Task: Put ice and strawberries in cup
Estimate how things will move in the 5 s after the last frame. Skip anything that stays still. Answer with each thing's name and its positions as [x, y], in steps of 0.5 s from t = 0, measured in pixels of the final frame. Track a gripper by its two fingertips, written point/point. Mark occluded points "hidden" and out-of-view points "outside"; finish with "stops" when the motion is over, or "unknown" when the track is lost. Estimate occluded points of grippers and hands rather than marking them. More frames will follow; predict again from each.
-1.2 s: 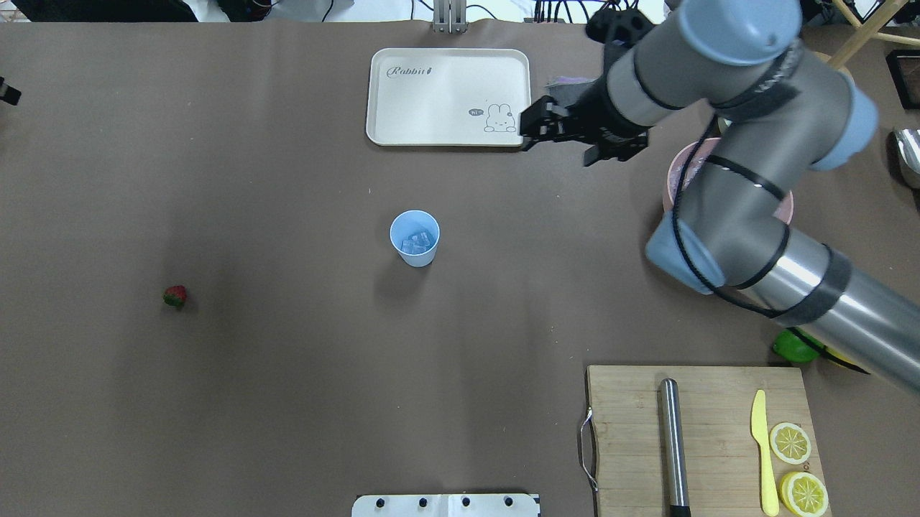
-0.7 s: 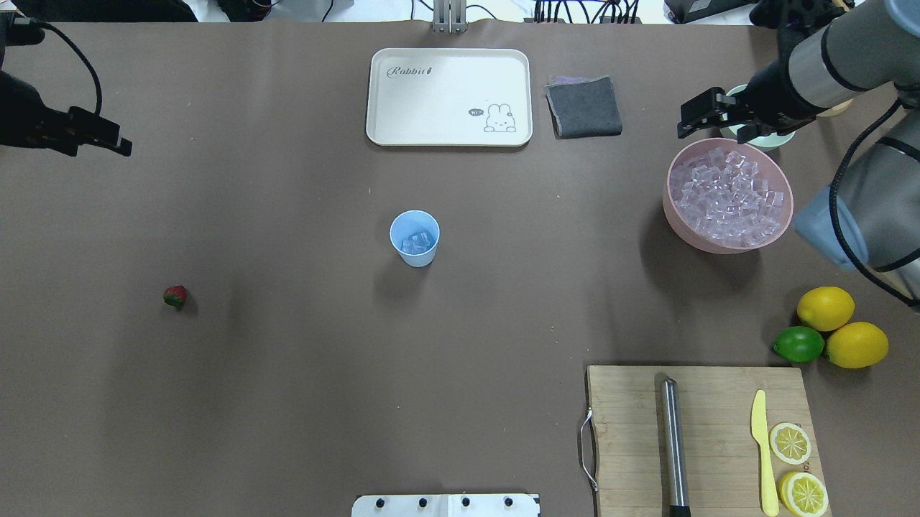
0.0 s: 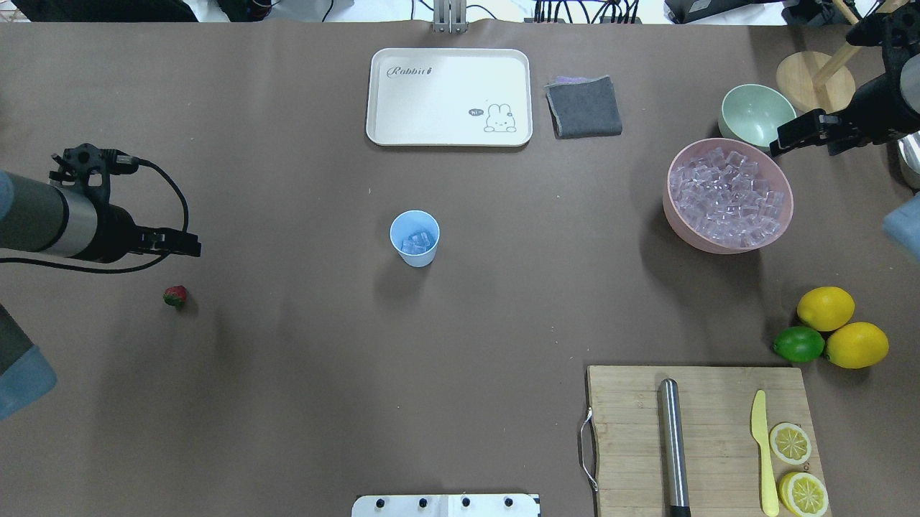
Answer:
red strawberry: [175, 297] [175, 297] [175, 297] [175, 297] [175, 297] [176, 297] [220, 250] [268, 208] [364, 226] [419, 233] [415, 229]
left gripper: [198, 254]/[198, 244] [204, 286]/[206, 272] [195, 297]/[198, 283] [187, 301]/[190, 287] [188, 300]/[193, 285] [183, 300]/[189, 287] [225, 253]/[231, 240] [271, 211]/[278, 198] [367, 227]/[376, 213] [424, 233]/[433, 219] [421, 229]/[430, 214]

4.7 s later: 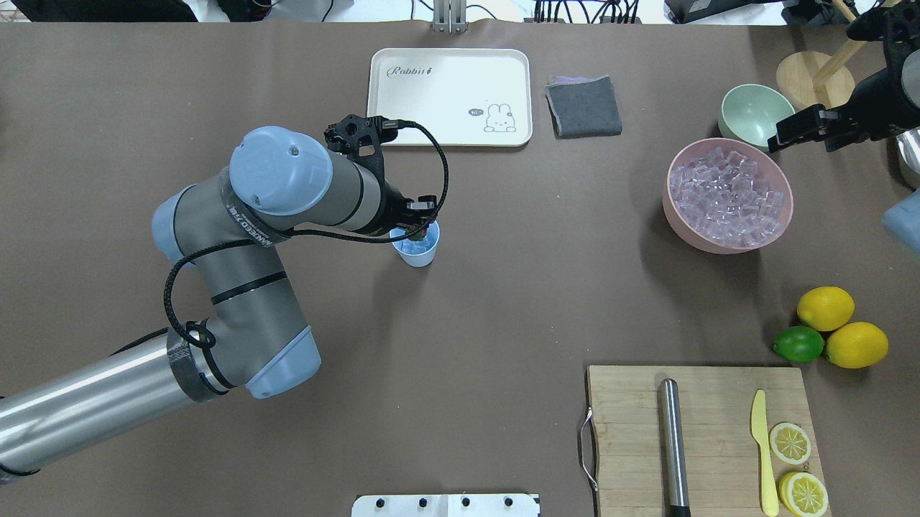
left gripper: [423, 230]/[431, 215] [420, 228]/[429, 213] [402, 190]/[409, 171] [226, 129]/[229, 117] [83, 125]/[85, 113] outside outside outside outside outside outside
right gripper: [769, 149]/[776, 132] [769, 149]/[776, 132] [776, 147]/[784, 128] [881, 155]/[884, 137] outside outside outside outside outside outside outside

